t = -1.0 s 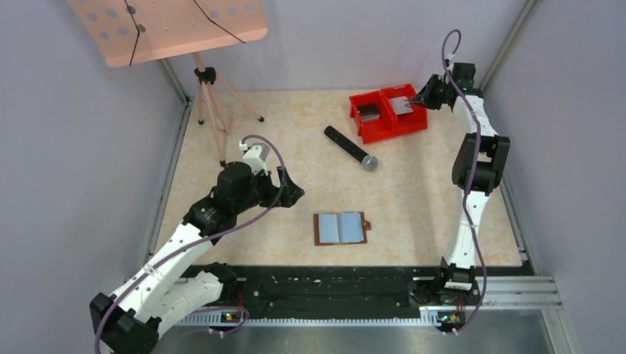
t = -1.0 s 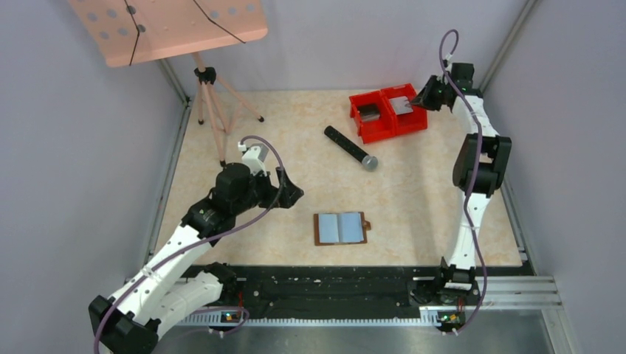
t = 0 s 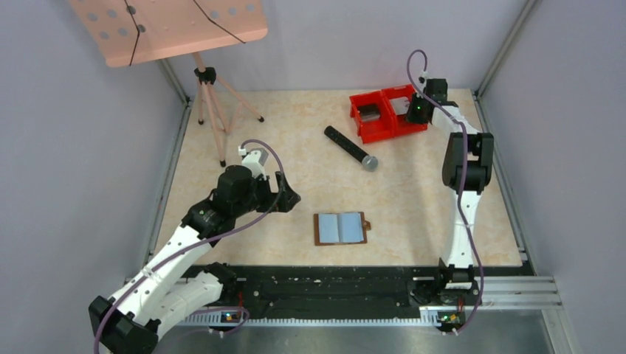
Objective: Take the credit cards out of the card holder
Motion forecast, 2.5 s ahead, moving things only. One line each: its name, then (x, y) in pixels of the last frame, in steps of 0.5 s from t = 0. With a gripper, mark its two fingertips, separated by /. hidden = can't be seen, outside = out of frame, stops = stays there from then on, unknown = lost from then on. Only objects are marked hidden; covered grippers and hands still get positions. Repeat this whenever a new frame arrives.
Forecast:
robot's right gripper: (403, 121)/(403, 121) (402, 119)/(402, 119) (401, 111)/(401, 111) (402, 116)/(402, 116) (407, 102)/(409, 103) (390, 149)/(408, 150)

